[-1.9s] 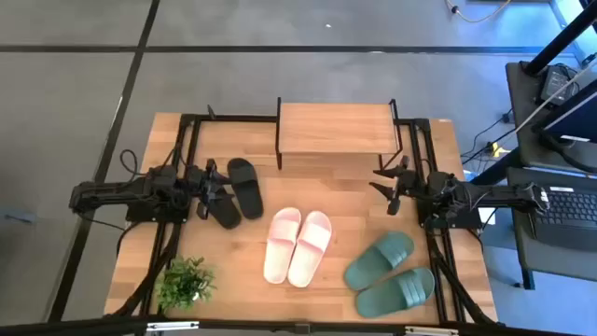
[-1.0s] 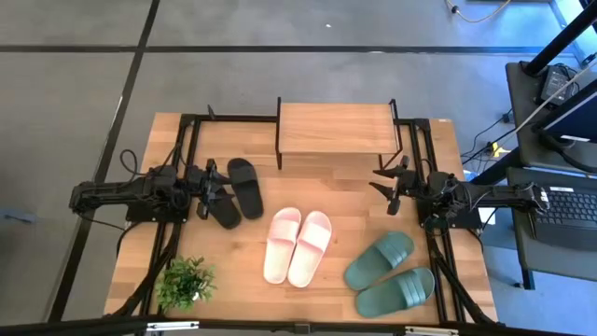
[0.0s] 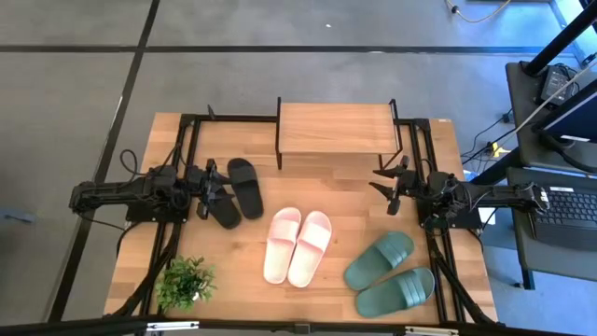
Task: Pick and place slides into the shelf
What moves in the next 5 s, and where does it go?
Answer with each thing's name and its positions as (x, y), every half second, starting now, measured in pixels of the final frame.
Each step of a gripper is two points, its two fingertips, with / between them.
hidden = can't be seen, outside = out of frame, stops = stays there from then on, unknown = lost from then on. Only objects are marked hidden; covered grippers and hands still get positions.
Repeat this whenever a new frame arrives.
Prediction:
robot's right gripper: (370, 182)/(373, 172) (370, 182)/(373, 172) (370, 182)/(373, 172) (370, 182)/(373, 172) (370, 181)/(373, 172) (370, 180)/(373, 172) (370, 181)/(372, 172) (375, 177)/(376, 167) (364, 191)/(368, 181) (388, 258)/(397, 249) (406, 294)/(416, 287)

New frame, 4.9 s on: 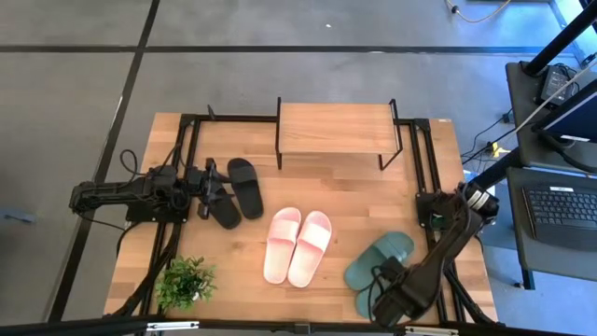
green slide sandal: (396, 292) (396, 292) (398, 294) (400, 297) (396, 300) (359, 250) (345, 176) (359, 124) (374, 113) (380, 119) (382, 121)
robot's right gripper: (406, 294)/(416, 287) (401, 296)/(411, 289) (410, 294)/(420, 288) (416, 290)/(417, 290) (416, 299)/(417, 299) (349, 233)/(349, 233) (343, 153)/(343, 152) (371, 100)/(371, 100) (379, 96)/(379, 96) (385, 105)/(386, 105) (386, 109)/(387, 106)

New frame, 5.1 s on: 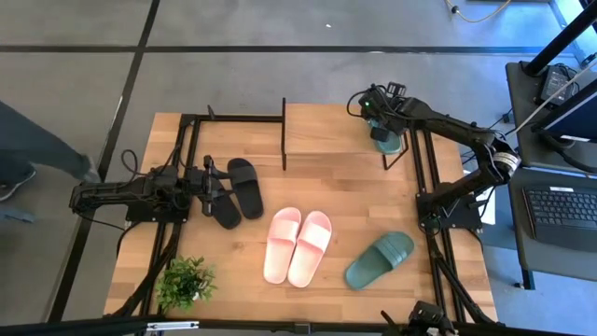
green slide sandal: (379, 259) (379, 259) (379, 259) (379, 259) (379, 259) (379, 259) (382, 259) (377, 259) (351, 239) (338, 151) (354, 122)
robot's right gripper: (386, 110)/(387, 106) (381, 113)/(385, 101) (385, 133)/(392, 122) (376, 204)/(384, 193) (380, 246)/(389, 236) (378, 253)/(386, 243) (386, 249)/(393, 241) (390, 247)/(390, 247) (347, 221)/(347, 220) (338, 127)/(338, 127) (350, 99)/(350, 99)

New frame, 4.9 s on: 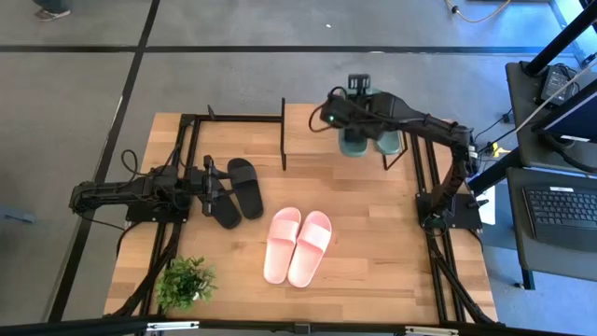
robot's right gripper: (353, 99)/(353, 99) (346, 101)/(346, 101) (351, 103)/(351, 103) (357, 109)/(357, 109) (357, 112)/(357, 107) (359, 114)/(359, 103) (362, 114)/(364, 103) (338, 169)/(340, 155) (319, 232)/(319, 219) (313, 259)/(312, 246) (313, 253)/(314, 241)

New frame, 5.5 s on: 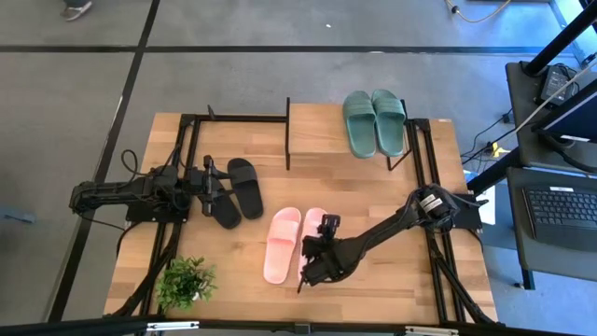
pink slide sandal: (314, 246) (320, 246) (339, 222) (350, 210) (362, 198) (373, 187) (371, 186) (370, 186) (370, 186) (370, 186) (372, 173)
robot's right gripper: (317, 240)/(319, 230) (323, 231)/(323, 231) (341, 207)/(341, 207) (372, 185)/(372, 185) (375, 173)/(375, 173) (374, 172)/(375, 171) (372, 177)/(374, 171) (367, 187)/(371, 176) (372, 237)/(373, 226) (367, 233)/(369, 223) (364, 210)/(367, 201)

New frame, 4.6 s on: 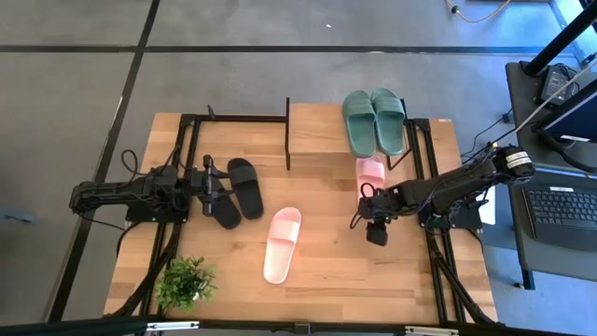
pink slide sandal: (370, 186) (372, 170) (374, 154) stops
pink slide sandal: (282, 245) (282, 245) (282, 245) (282, 245) (282, 245) (282, 245) (282, 244) (284, 242) (288, 241) (310, 231) (343, 214)
robot's right gripper: (367, 229)/(368, 219) (363, 206)/(367, 196) (369, 191)/(374, 182) (361, 193)/(366, 184) (324, 215)/(326, 203) (295, 241)/(294, 229) (286, 246)/(286, 234) (288, 235)/(289, 224) (288, 234)/(289, 226) (305, 218)/(305, 218) (345, 200)/(345, 200)

